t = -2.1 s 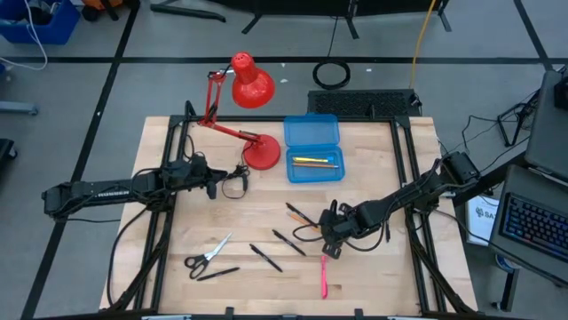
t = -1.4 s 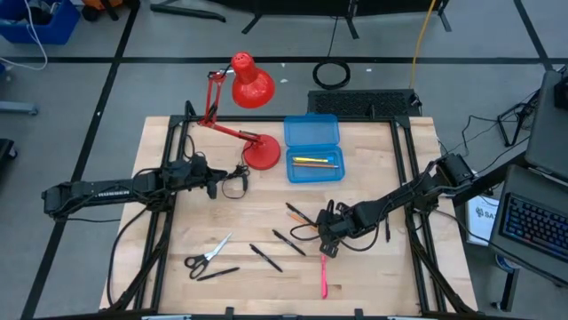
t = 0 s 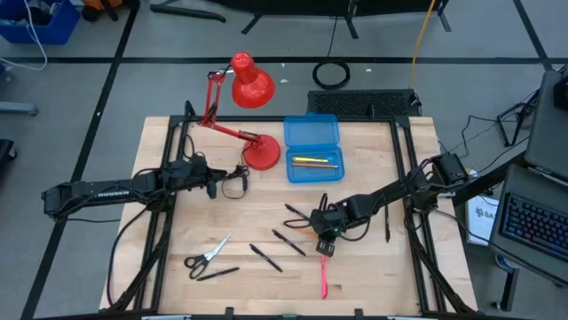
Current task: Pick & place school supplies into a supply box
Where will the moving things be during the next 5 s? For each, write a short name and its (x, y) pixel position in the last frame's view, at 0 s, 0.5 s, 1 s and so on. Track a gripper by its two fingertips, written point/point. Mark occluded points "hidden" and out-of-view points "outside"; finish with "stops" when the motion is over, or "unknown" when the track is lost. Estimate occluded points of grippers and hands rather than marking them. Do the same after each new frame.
orange pencil: (309, 232) (310, 233) (310, 233) (309, 232) (306, 224) (310, 207) (310, 179) (310, 168) stops
robot's right gripper: (322, 238)/(322, 238) (321, 235)/(321, 235) (319, 233)/(319, 233) (319, 231)/(319, 231) (317, 227)/(317, 227) (321, 206)/(321, 206) (321, 183)/(321, 183) (324, 170)/(324, 170) stops

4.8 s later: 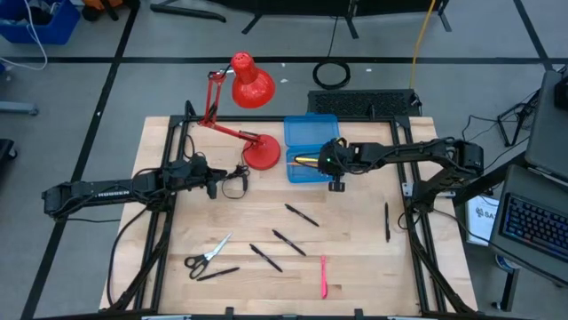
robot's right gripper: (326, 167)/(326, 167) (326, 168)/(326, 167) (328, 170)/(328, 169) (324, 170)/(325, 166) (321, 173)/(322, 171) (311, 187)/(312, 184) (307, 210)/(308, 207) (306, 218)/(308, 212) (303, 216)/(305, 209) (303, 217)/(305, 210) (306, 219)/(309, 212)

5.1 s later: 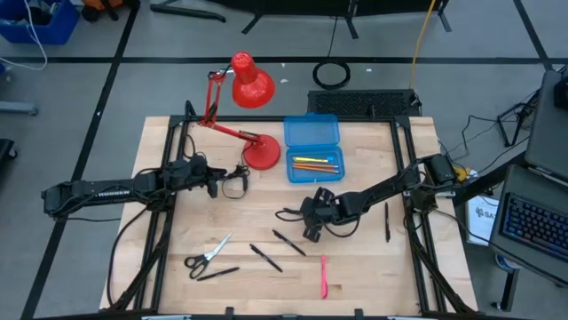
black pen: (302, 214) (302, 215) (301, 215) (300, 213) (300, 210) (299, 208) (298, 195) (303, 174) (312, 161) stops
robot's right gripper: (305, 219)/(308, 213) (306, 218)/(307, 217) (305, 217)/(305, 217) (304, 214)/(304, 214) (303, 212)/(303, 211) (303, 209)/(303, 208) (301, 200)/(301, 199) (305, 174)/(305, 174) (317, 161)/(317, 160) (321, 165)/(321, 165) (322, 166)/(322, 165)

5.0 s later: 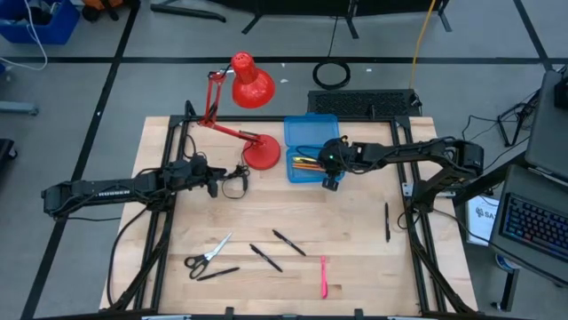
robot's right gripper: (322, 166)/(322, 166) (320, 165)/(321, 164) (316, 164)/(318, 160) (305, 174)/(307, 169) (292, 192)/(293, 186) (290, 216)/(291, 210) (294, 227)/(294, 221) (293, 234)/(294, 228) (283, 249)/(283, 244) (293, 249)/(294, 244) (292, 257)/(293, 251)

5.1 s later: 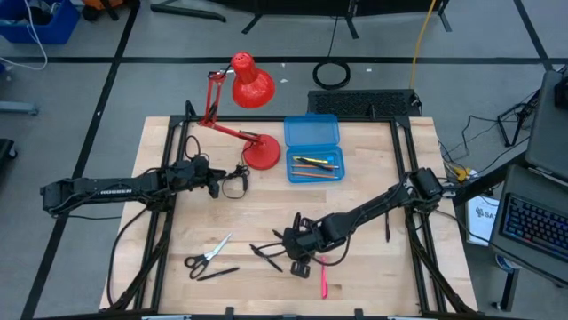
black pen: (289, 243) (289, 243) (289, 243) (289, 243) (289, 242) (289, 242) (289, 239) (293, 227) (297, 208) (296, 191) (295, 176)
robot's right gripper: (292, 256)/(293, 251) (293, 246)/(295, 241) (290, 247)/(292, 240) (289, 248)/(291, 241) (288, 247)/(290, 241) (288, 242)/(288, 241) (287, 239)/(287, 239) (290, 228)/(290, 228) (296, 207)/(296, 207) (297, 177)/(297, 176) (301, 166)/(301, 165)

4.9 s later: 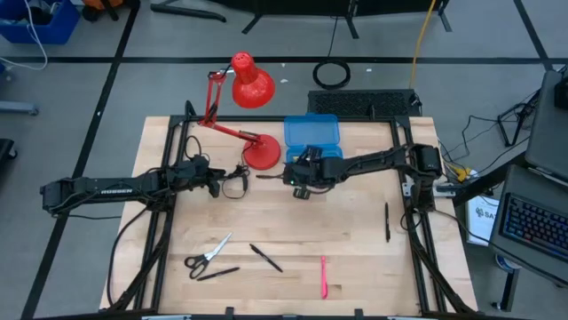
black pen: (295, 177) (297, 173) (300, 169) (302, 167) (304, 168) stops
robot's right gripper: (300, 168)/(300, 167) (304, 164)/(304, 163) (303, 166)/(304, 164) (303, 166)/(304, 163) (303, 167)/(305, 162) (312, 168)/(314, 165) (326, 179)/(328, 176) (336, 192)/(338, 189) (344, 210)/(347, 207) (353, 232)/(357, 230) (375, 239)/(379, 238)

